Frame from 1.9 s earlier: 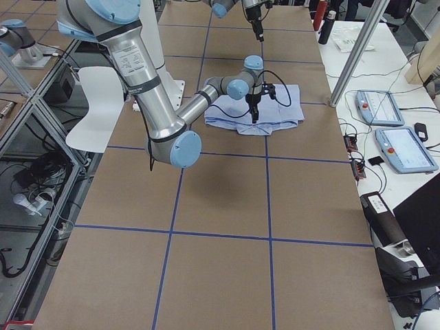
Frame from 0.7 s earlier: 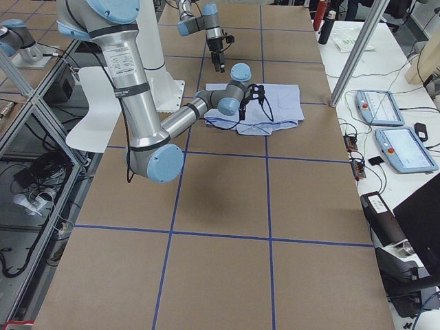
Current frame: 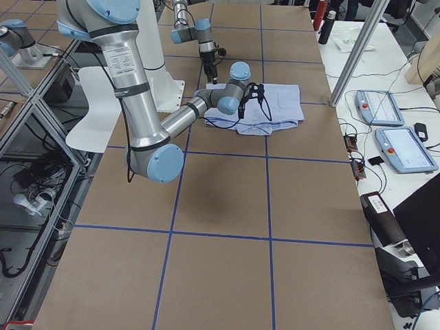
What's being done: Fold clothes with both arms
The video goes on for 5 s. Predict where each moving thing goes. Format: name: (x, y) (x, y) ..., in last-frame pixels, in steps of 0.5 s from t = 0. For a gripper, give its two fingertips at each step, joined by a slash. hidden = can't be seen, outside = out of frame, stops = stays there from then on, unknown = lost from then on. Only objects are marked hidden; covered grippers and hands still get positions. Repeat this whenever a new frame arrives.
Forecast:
robot's right gripper: (242, 102)/(242, 117) (243, 102)/(242, 118) (242, 102)/(242, 118) (243, 102)/(242, 118) (243, 102)/(242, 118) (243, 103)/(242, 118) (242, 103)/(241, 118) (234, 103)/(230, 117) (223, 108)/(216, 120) (215, 112)/(209, 124) (213, 113)/(206, 124)

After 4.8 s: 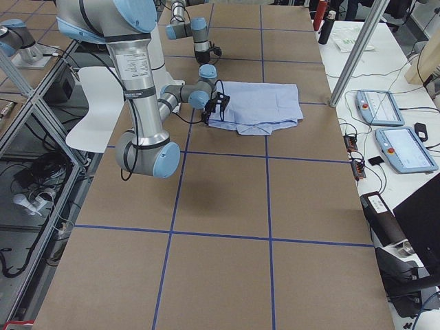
light blue shirt: (253, 106) (253, 106) (253, 106) (253, 106) (253, 106) (253, 106) (252, 106) (248, 107) (245, 108) stops
robot's left gripper: (207, 84)/(208, 85) (207, 84)/(208, 85) (207, 84)/(208, 85) (207, 84)/(208, 84) (207, 84)/(208, 84) (207, 84)/(208, 84) (207, 84)/(207, 84) (206, 84)/(207, 84) (205, 84)/(205, 84) (200, 82)/(200, 82) (202, 77)/(202, 77)
robot's right gripper: (213, 113)/(207, 124) (212, 114)/(207, 123) (212, 114)/(207, 122) (211, 115)/(207, 122) (210, 117)/(208, 120) (209, 118)/(209, 118) (209, 116)/(209, 116) (207, 117)/(207, 117) (198, 119)/(198, 119) (196, 116)/(196, 116) (201, 115)/(201, 115)

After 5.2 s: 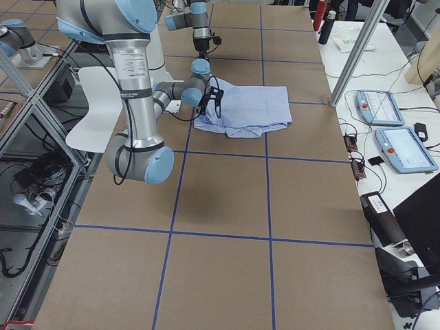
robot's right gripper: (203, 114)/(203, 115) (204, 115)/(204, 115) (199, 117)/(199, 117) (198, 117)/(197, 118) (203, 114)/(198, 124) (203, 116)/(198, 127) (202, 117)/(197, 127) (201, 118)/(197, 127) (200, 120)/(198, 125) (200, 122)/(200, 122) (200, 120)/(200, 120)

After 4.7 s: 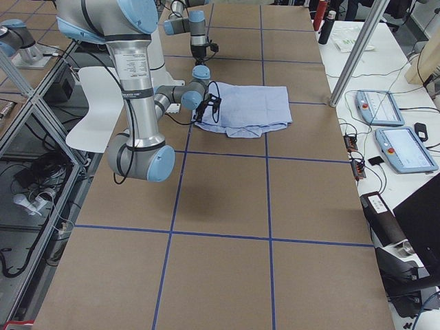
light blue shirt: (242, 109) (240, 108) (237, 107) (237, 107) (243, 107) (247, 106) (250, 106) (254, 105) (257, 105) (260, 106) (263, 106)
robot's left gripper: (202, 81)/(202, 82) (201, 80)/(201, 80) (194, 79)/(194, 79) (194, 75)/(194, 75) (215, 68)/(215, 68) (236, 72)/(236, 72) (249, 66)/(250, 66) (254, 69)/(254, 69) (264, 73)/(264, 73) (272, 75)/(272, 75) (277, 77)/(277, 77)
robot's right gripper: (200, 122)/(200, 122) (200, 117)/(200, 118) (195, 114)/(195, 114) (198, 111)/(198, 111) (222, 102)/(222, 102) (245, 96)/(244, 96) (259, 95)/(259, 95) (264, 95)/(264, 95) (270, 99)/(270, 99) (274, 103)/(274, 103) (277, 102)/(277, 102)

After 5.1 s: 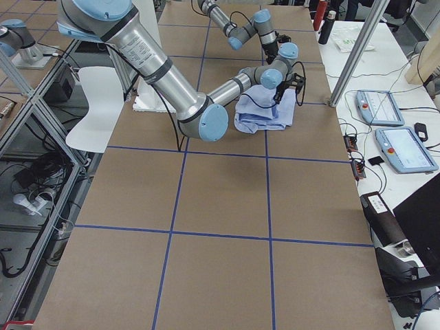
robot's left gripper: (278, 76)/(279, 76) (282, 60)/(290, 61) (276, 51)/(284, 52) (275, 47)/(282, 48) (278, 45)/(285, 46) (281, 45)/(288, 45) stops
robot's right gripper: (279, 101)/(278, 103) (286, 90)/(280, 102) (280, 85)/(277, 99) (278, 92)/(282, 105) (276, 98)/(281, 111) (270, 104)/(275, 117) (269, 107)/(272, 118) (264, 110)/(267, 118) (265, 114)/(265, 115) (269, 110)/(269, 110) (285, 106)/(285, 106)

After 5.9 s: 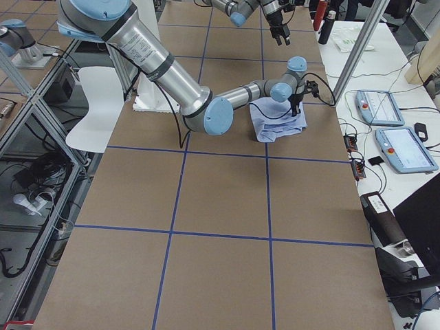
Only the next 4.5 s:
robot's left gripper: (281, 46)/(288, 46) (280, 46)/(288, 46) (280, 46)/(287, 46) (279, 47)/(287, 47) (279, 48)/(286, 48) (278, 49)/(285, 49) (277, 50)/(284, 50) (275, 48)/(282, 48) (269, 36)/(272, 39) (269, 15)/(269, 21)
robot's right gripper: (294, 116)/(294, 116) (293, 121)/(293, 121) (293, 113)/(296, 119) (281, 106)/(284, 119) (269, 112)/(271, 126) (264, 123)/(265, 137) (268, 124)/(269, 138) (274, 121)/(275, 135) (272, 118)/(274, 133) (269, 132)/(275, 147)

